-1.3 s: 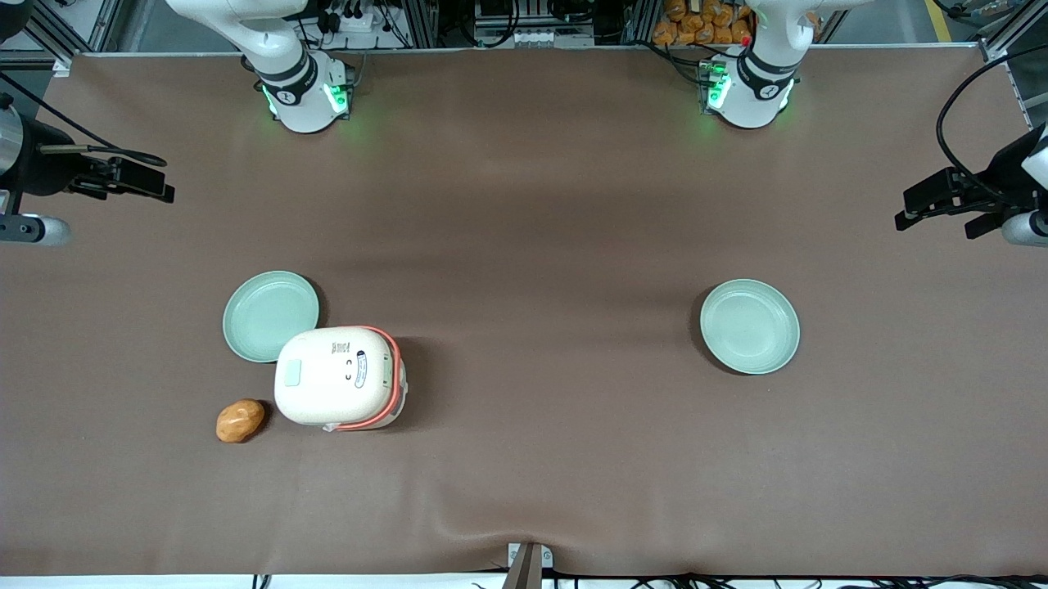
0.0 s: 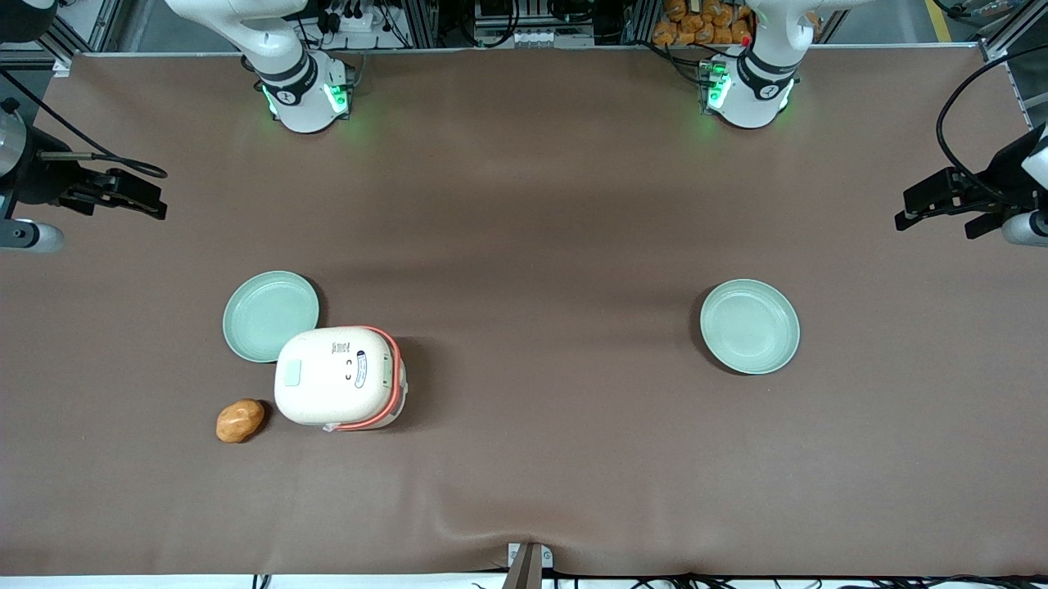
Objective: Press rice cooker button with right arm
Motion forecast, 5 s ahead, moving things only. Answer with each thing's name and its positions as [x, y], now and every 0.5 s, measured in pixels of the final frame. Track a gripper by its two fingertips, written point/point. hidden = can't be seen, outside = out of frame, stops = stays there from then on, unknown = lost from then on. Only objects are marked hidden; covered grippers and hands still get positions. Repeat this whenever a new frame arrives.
gripper: [97, 210]/[163, 213] [96, 210]/[161, 213] [107, 246]/[171, 249] [215, 315]/[246, 314] [266, 351]/[271, 350] [284, 368]/[289, 368] [290, 368]/[295, 368] [292, 369]/[297, 369] [293, 371]/[297, 370] [288, 373]/[294, 372] [263, 358]/[277, 357]

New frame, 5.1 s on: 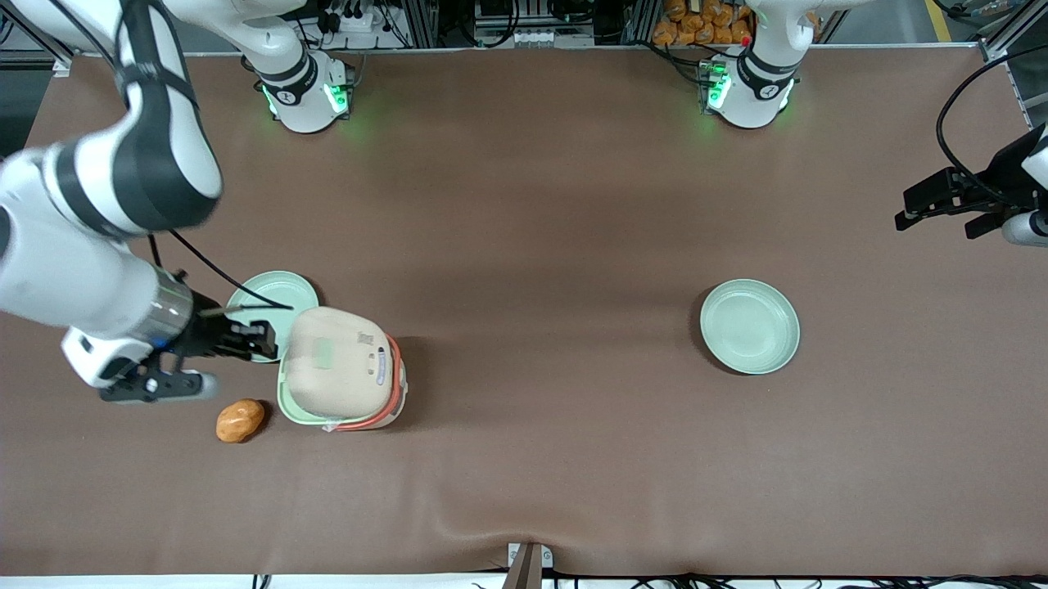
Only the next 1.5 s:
gripper: [254, 355]/[275, 353] [180, 300]/[240, 294] [117, 236]/[179, 228] [49, 216]/[117, 211]

